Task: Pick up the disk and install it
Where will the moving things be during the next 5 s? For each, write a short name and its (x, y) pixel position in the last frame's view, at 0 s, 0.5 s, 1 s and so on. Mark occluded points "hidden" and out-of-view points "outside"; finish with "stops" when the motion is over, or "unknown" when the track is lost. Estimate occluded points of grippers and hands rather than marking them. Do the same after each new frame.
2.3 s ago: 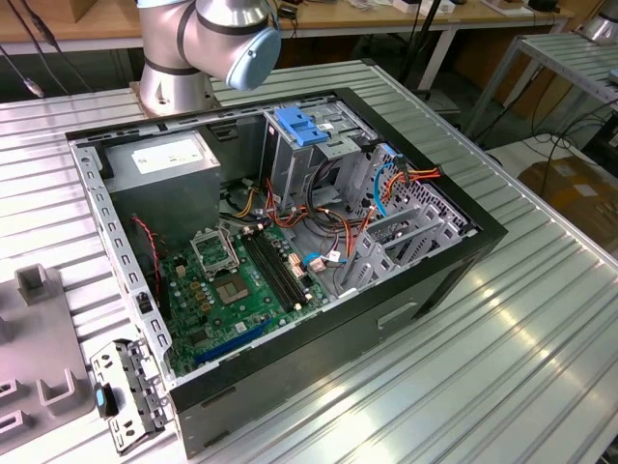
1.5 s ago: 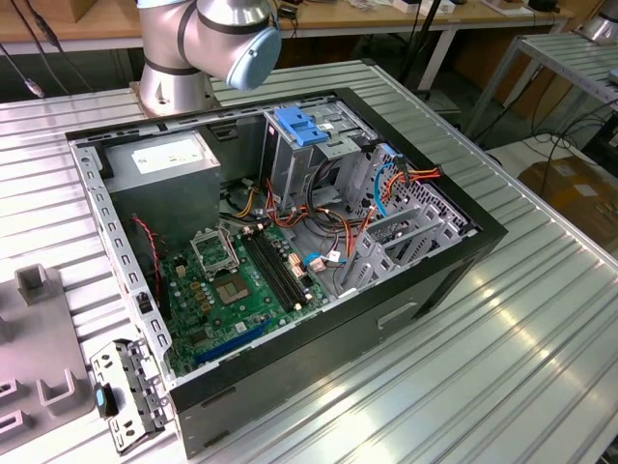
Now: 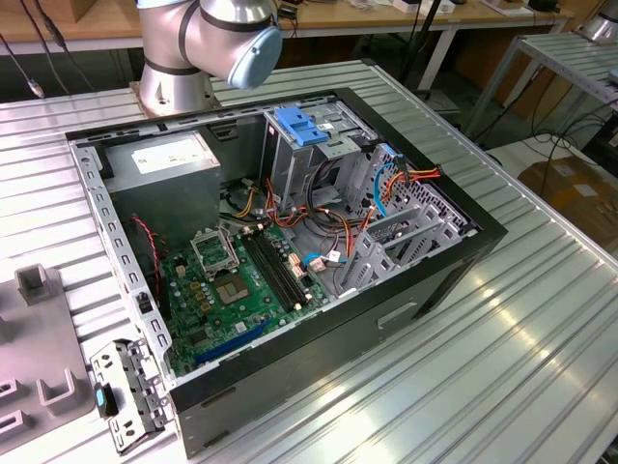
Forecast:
hard disk in blue caddy: hidden hidden hidden (2, 146) (3, 142) (5, 136) (7, 131) (9, 126) (12, 117) (16, 105) (20, 93)

